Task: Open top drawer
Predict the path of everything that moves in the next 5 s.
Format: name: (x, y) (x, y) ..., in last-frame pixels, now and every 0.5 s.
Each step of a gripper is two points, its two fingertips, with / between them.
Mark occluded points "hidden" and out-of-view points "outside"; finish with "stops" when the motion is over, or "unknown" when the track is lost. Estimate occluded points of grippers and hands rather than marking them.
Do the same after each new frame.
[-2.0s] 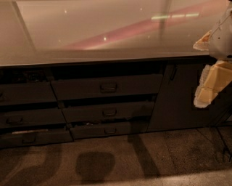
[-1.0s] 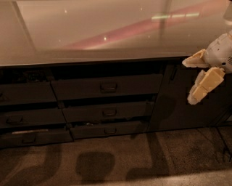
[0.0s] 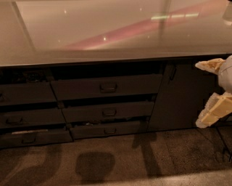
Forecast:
robot gripper: (196, 65)/(199, 125) (193, 69)/(194, 125) (187, 81)/(186, 126) (185, 87)/(184, 127) (183, 90)/(184, 136) (184, 96)/(186, 150) (184, 100)/(186, 155) (163, 99)/(167, 153) (153, 100)/(157, 154) (148, 102)/(152, 156) (144, 105)/(146, 158)

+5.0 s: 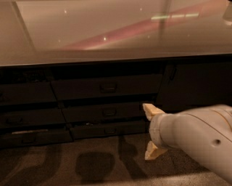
robot gripper: (144, 105)/(146, 158) (142, 104)/(137, 156) (142, 98)/(135, 148) (144, 89)/(136, 136) (146, 77)/(135, 120) (146, 76)/(135, 117) (142, 74)/(132, 113) (138, 73)/(130, 110) (138, 75)/(130, 110) (138, 77)/(130, 110) (139, 78)/(130, 112)

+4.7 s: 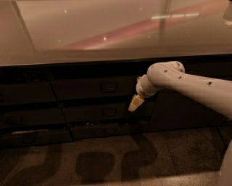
robot gripper: (138, 78)/(130, 110) (140, 80)/(132, 115) (140, 82)/(132, 118) (139, 80)/(131, 115) (139, 74)/(130, 107) (139, 70)/(130, 101) (140, 69)/(130, 98) (140, 69)/(131, 96) (140, 70)/(132, 94) (137, 78)/(134, 86) (136, 80)/(134, 83)

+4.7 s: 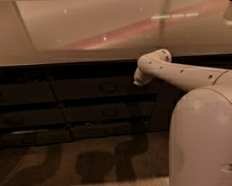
robot gripper: (136, 80)/(134, 83) (136, 80)/(134, 83) (136, 80)/(135, 84) (136, 81)/(135, 84) (136, 82)/(135, 85) (136, 82)/(134, 85) (136, 81)/(134, 84) (137, 87)/(135, 90) (139, 97)/(138, 100) (140, 105)/(139, 109) (141, 108)/(140, 112)

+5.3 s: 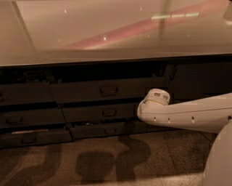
robot gripper: (141, 108)/(140, 112) (143, 100)/(139, 124) (144, 96)/(138, 132) (141, 104)/(130, 137) (140, 108)/(127, 141) (139, 109)/(126, 141) (139, 112)/(124, 141) (144, 101)/(128, 130) (145, 97)/(130, 126) (145, 93)/(128, 122) (142, 83)/(126, 116)

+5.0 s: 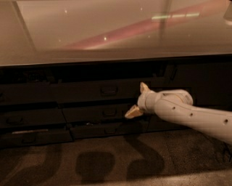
robot gripper: (142, 83)/(126, 116) (140, 80)/(126, 108) (139, 79)/(126, 106) (139, 79)/(126, 106) (142, 77)/(126, 110) (143, 71)/(126, 104) (145, 65)/(128, 96) (145, 67)/(128, 99) (142, 74)/(128, 105) stops

